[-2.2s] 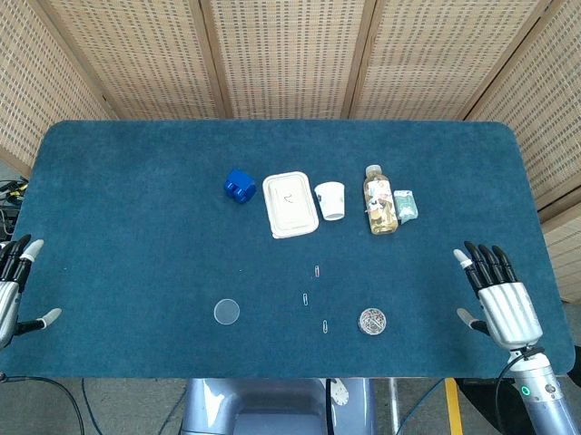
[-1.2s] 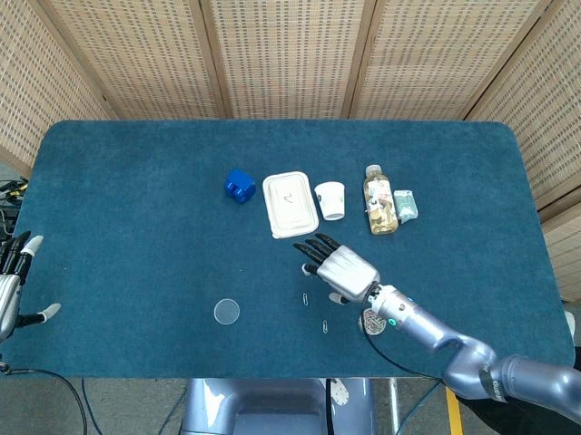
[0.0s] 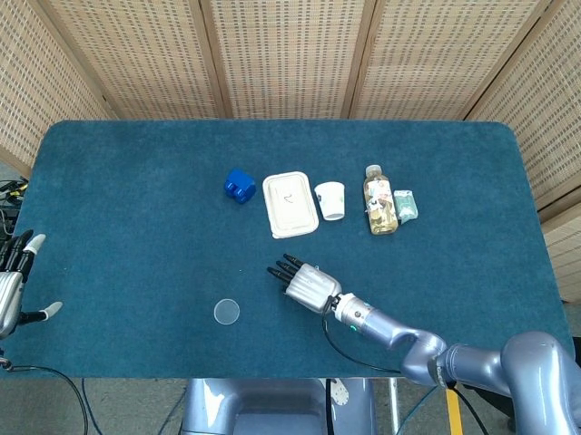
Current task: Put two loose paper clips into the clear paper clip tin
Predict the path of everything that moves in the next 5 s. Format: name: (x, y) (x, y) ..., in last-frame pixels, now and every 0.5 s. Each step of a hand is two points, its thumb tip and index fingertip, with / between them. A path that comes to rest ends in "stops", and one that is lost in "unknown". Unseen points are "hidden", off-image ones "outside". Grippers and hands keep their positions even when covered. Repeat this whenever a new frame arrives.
right robot hand: (307, 303)/(289, 292) (307, 302)/(294, 294) (307, 301)/(299, 295) (307, 299)/(301, 295) (308, 297)/(303, 294) (320, 298)/(314, 294) (344, 307)/(337, 303) (366, 319)/(361, 315) (368, 323)/(361, 319) (368, 324)/(357, 317) (369, 324)/(352, 314)

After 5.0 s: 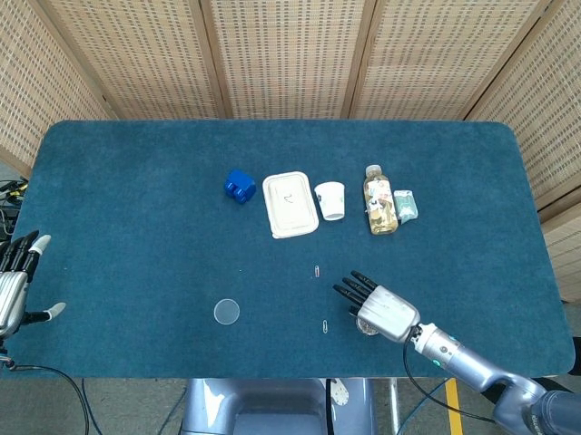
right robot hand: (369, 324)/(352, 314) (346, 296)/(323, 279) (320, 281)/(298, 264) (318, 277)/(298, 264) (321, 275)/(309, 264) (327, 275)/(320, 266) (324, 277)/(314, 263) (323, 280)/(307, 259) (322, 280)/(307, 257) (321, 280)/(312, 266) (321, 279)/(314, 269)

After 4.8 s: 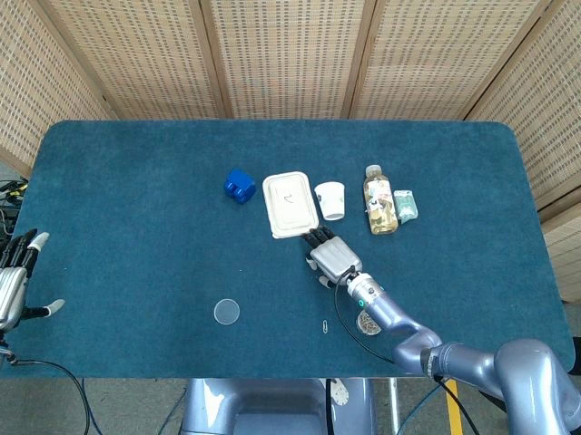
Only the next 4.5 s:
left robot hand: (64, 300)/(47, 234) (63, 300)/(47, 234) (64, 300)/(48, 234) (64, 300)/(48, 234) (65, 301)/(50, 234) (66, 303)/(51, 235) (68, 305)/(54, 237) stops
right robot hand: (321, 279)/(314, 268) (320, 278)/(315, 270) (320, 277)/(316, 273) (320, 277)/(316, 273) (324, 278)/(320, 274) (336, 294)/(330, 289) (361, 315)/(355, 310) (366, 321)/(360, 316) (365, 325)/(359, 319) (370, 326)/(355, 311)

